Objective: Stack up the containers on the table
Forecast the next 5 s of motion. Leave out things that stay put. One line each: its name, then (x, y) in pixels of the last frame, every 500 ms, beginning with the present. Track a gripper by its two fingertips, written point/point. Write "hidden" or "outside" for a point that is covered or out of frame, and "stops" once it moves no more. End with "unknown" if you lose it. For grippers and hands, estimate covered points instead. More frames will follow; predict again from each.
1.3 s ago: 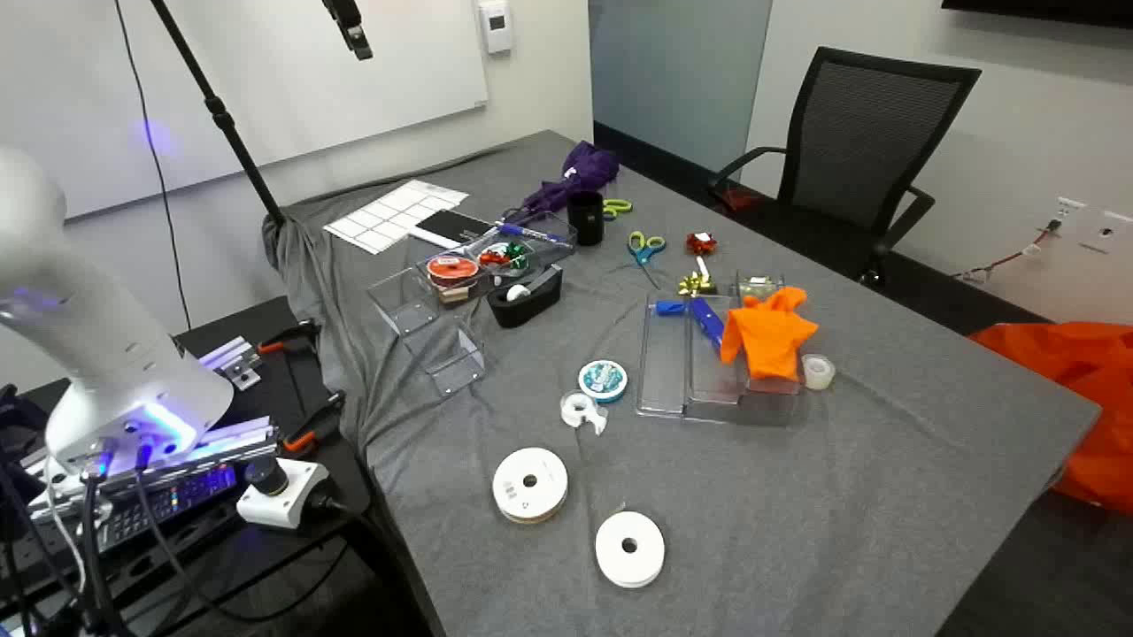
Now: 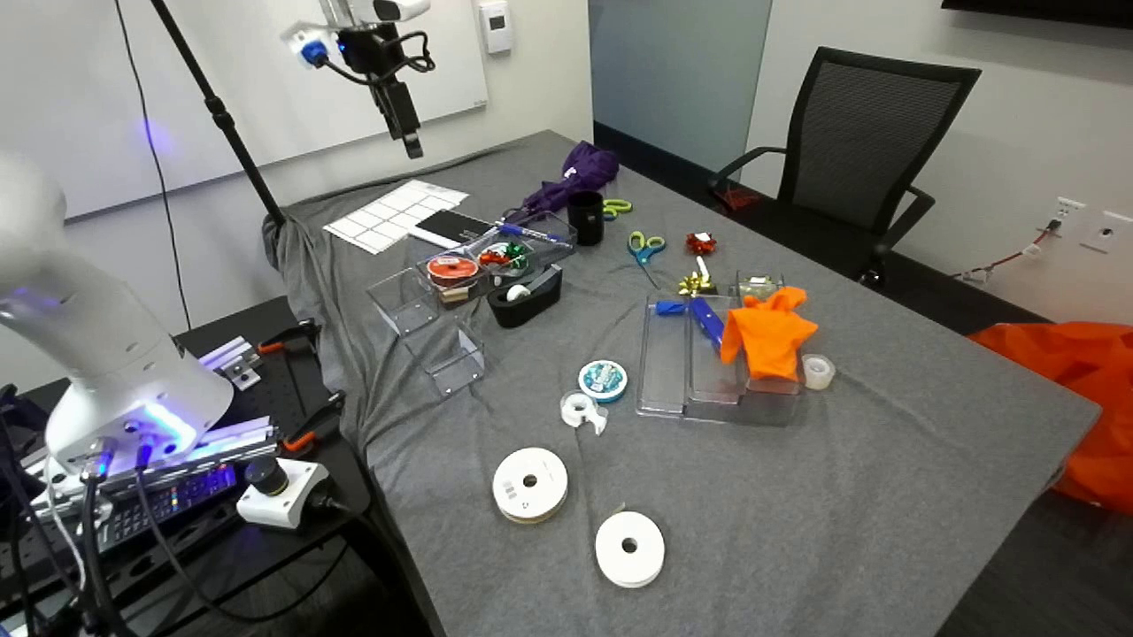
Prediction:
clear plastic container: (444, 356) (444, 356) (444, 356) (444, 356) (444, 356) (444, 356) (444, 356) (444, 355) (445, 349) (446, 344) (429, 319)
gripper: (418, 153)/(401, 137) (434, 217)/(409, 199) (437, 225)/(411, 208) (443, 260)/(418, 241) (448, 300)/(423, 281) (458, 334)/(433, 315) (461, 343)/(441, 327) (458, 342)/(451, 336) (456, 336)/(455, 335) (455, 328)/(454, 327) (437, 304)/(436, 303)

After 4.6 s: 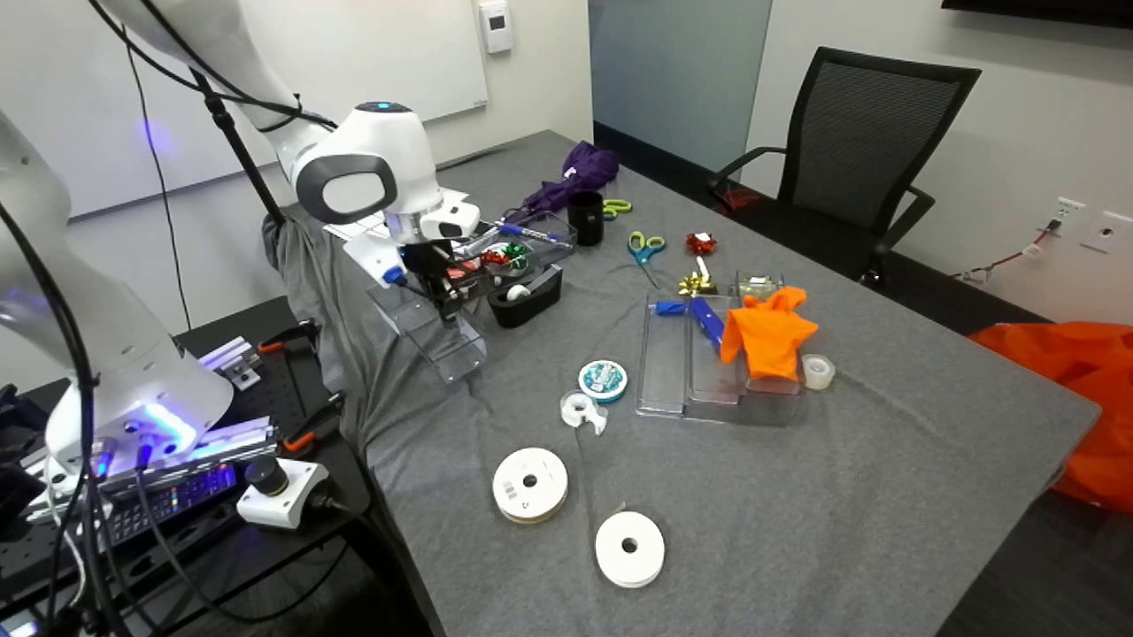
clear plastic container: (446, 343) (424, 313) (402, 282) (385, 259) (381, 255) (386, 260) (390, 268) (396, 277) (401, 285) (404, 293) (405, 297)
gripper: (453, 325)/(451, 324) (433, 297)/(432, 296) (406, 262)/(405, 261) (386, 239)/(385, 238) (381, 238)/(380, 237) (389, 243)/(388, 242) (393, 252)/(392, 251) (400, 259)/(399, 259) (405, 265)/(404, 265) (407, 269)/(405, 268) (412, 271)/(399, 261)

